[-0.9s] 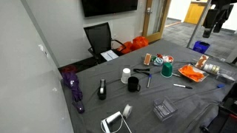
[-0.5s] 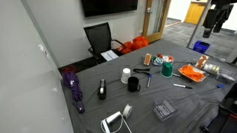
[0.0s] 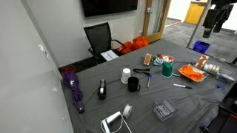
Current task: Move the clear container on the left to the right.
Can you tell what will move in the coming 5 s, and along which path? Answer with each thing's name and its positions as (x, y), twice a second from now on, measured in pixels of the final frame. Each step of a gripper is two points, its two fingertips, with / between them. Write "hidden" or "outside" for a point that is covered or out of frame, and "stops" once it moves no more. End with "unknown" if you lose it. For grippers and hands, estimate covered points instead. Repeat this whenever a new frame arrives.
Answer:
gripper: (215, 31)/(206, 36) (215, 32)/(206, 36) (197, 46)/(190, 52) (186, 61)/(181, 67) (186, 67)/(180, 73) (185, 69)/(180, 75) (184, 79)/(177, 86) (183, 87)/(176, 93) (170, 93)/(164, 100) (167, 97)/(159, 104) (170, 97)/(161, 104)

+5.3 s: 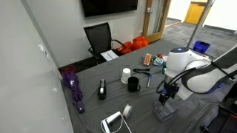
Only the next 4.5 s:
clear plastic container: (165, 109) (165, 109) (165, 109) (164, 106) (168, 100) (179, 93) (185, 93) (190, 93) (195, 92) (195, 92)
gripper: (171, 98)/(163, 105) (172, 100)/(165, 106) (170, 103)/(167, 106) (167, 102)/(166, 103) (167, 95)/(167, 95) (180, 89)/(180, 89) (193, 87)/(193, 88) (196, 86)/(196, 87) (198, 85)/(195, 89) (199, 78)/(194, 85)

